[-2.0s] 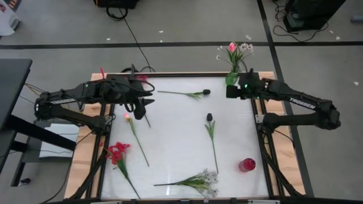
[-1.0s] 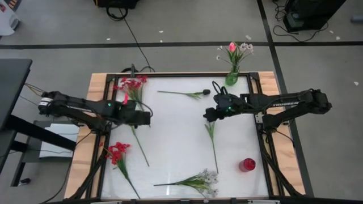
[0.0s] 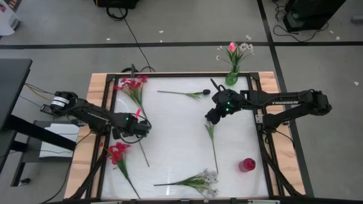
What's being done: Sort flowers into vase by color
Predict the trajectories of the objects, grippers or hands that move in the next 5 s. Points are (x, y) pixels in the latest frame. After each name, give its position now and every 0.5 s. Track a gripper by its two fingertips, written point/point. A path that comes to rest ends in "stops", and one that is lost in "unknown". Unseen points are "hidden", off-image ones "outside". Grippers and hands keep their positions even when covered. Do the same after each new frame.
pink tulip: (136, 138) (138, 137) (143, 138) (164, 121) (181, 107) (182, 103) (182, 104) (187, 99) (206, 85) (230, 71) (246, 61)
robot's left gripper: (131, 132)/(136, 131) (136, 130)/(139, 130) (143, 128)/(144, 128) (170, 117)/(170, 117) (183, 102)/(183, 102) (184, 100)/(184, 100) (184, 102)/(184, 102) (183, 100)/(184, 103) (158, 84)/(160, 92) (143, 82)/(144, 91) (143, 82)/(144, 91)
robot's right gripper: (205, 117)/(208, 115) (205, 117)/(208, 115) (205, 117)/(208, 115) (199, 116)/(200, 114) (193, 104)/(193, 101) (185, 100)/(185, 96) (181, 100)/(181, 98) (183, 96)/(183, 96) (205, 78)/(205, 78) (232, 68)/(232, 68) (248, 57)/(248, 57)

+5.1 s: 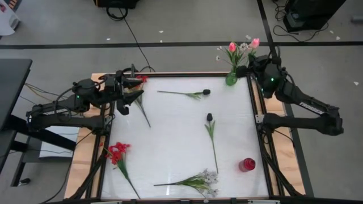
pink tulip: (248, 59) (244, 51) (244, 52) (241, 57) stops
robot's left gripper: (143, 82)/(144, 91) (143, 82)/(144, 91) (143, 82)/(144, 91) (143, 82)/(144, 91) (143, 82)/(144, 91) (143, 82)/(144, 91) (142, 81)/(143, 89) (162, 97)/(163, 102) (175, 144)/(176, 150) (178, 172)/(177, 180) (183, 175)/(182, 182)
robot's right gripper: (250, 54)/(250, 54) (247, 45)/(247, 45) (245, 45)/(247, 45) (241, 52)/(247, 52) (239, 54)/(244, 54) (222, 68)/(226, 68) (206, 97)/(210, 95) (210, 131)/(212, 126) (220, 148)/(222, 142) (224, 154)/(225, 148) (225, 155)/(227, 148)

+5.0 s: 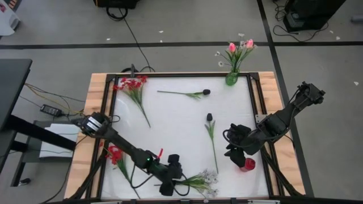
white flower bunch: (194, 183) (194, 183) (194, 184) (201, 166) (208, 125) (212, 79) (201, 57) (205, 59) (208, 59) (213, 57) (237, 48)
robot's left gripper: (183, 175)/(182, 182) (180, 179)/(180, 185) (179, 181)/(179, 181) (185, 165)/(185, 165) (192, 124)/(192, 125) (194, 87)/(194, 87) (189, 74)/(189, 75) (191, 79)/(191, 80) (194, 78)/(194, 79) (193, 77)/(193, 79) (189, 70)/(191, 73)
robot's right gripper: (225, 155)/(227, 148) (226, 152)/(228, 146) (223, 151)/(226, 145) (221, 135)/(223, 130) (228, 124)/(230, 119) (217, 122)/(221, 118) (204, 89)/(210, 84) (195, 79)/(198, 71) (195, 70)/(196, 66) (202, 66)/(202, 66) (234, 57)/(234, 57)

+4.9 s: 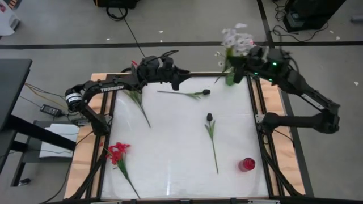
white flower bunch: (234, 48) (250, 49) (256, 48) (252, 46) (244, 49) (240, 56) (239, 61) stops
robot's left gripper: (189, 72)/(191, 75) (188, 69)/(190, 72) (186, 72)/(188, 74) (186, 74)/(188, 77) (180, 78)/(183, 81) (175, 79)/(178, 82) (174, 81)/(176, 85) (168, 91)/(171, 95) (167, 99)/(169, 104) (163, 103)/(165, 107) (163, 103)/(164, 107)
robot's right gripper: (227, 58)/(227, 58) (252, 57)/(252, 57) (250, 54)/(250, 54) (251, 51)/(251, 51) (241, 54)/(242, 54) (237, 60)/(241, 60) (240, 70)/(246, 69) (237, 90)/(242, 90) (219, 115)/(224, 114) (211, 132)/(216, 130) (210, 137)/(214, 135)

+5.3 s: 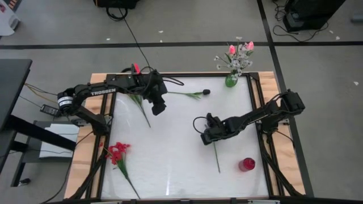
black tulip: (214, 141) (208, 133) (211, 107) (211, 107) (211, 108) (212, 114) (216, 119) (223, 121) (231, 124) (244, 130) (256, 136)
robot's left gripper: (164, 102)/(165, 107) (163, 103)/(165, 107) (188, 104)/(188, 108) (207, 106)/(208, 111) (214, 116)/(215, 121) (214, 123)/(214, 123) (212, 129)/(212, 129) (211, 126)/(211, 130) (200, 110)/(200, 115) (179, 91)/(179, 96) (179, 90)/(179, 96)
robot's right gripper: (211, 136)/(213, 135) (206, 128)/(206, 128) (210, 105)/(211, 105) (214, 100)/(214, 100) (208, 109)/(208, 109) (211, 116)/(211, 113) (210, 121)/(210, 116) (213, 121)/(213, 120) (228, 124)/(228, 123) (244, 146)/(244, 145) (254, 141)/(253, 141)

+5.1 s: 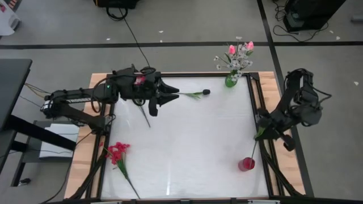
black tulip: (259, 138) (259, 136) (258, 145) (263, 156) (273, 167) (274, 169) (273, 168) (270, 168) (267, 167) (260, 165) (247, 159)
red vase: (247, 165) (247, 165) (247, 165) (250, 167) (257, 172) (260, 173) (260, 173) (257, 172) (255, 172) (247, 169) (233, 162)
robot's left gripper: (179, 90)/(179, 96) (179, 90)/(179, 95) (179, 89)/(179, 94) (179, 89)/(179, 94) (179, 91)/(179, 96) (179, 101)/(179, 107) (178, 102)/(178, 108) stops
robot's right gripper: (255, 139)/(254, 139) (256, 135)/(255, 135) (254, 150)/(253, 148) (266, 165)/(261, 160) (276, 171)/(269, 167) (279, 178)/(273, 172) (276, 173)/(269, 163) (270, 177)/(263, 166) (268, 175)/(264, 168) (255, 172)/(252, 165) (239, 163)/(237, 157)

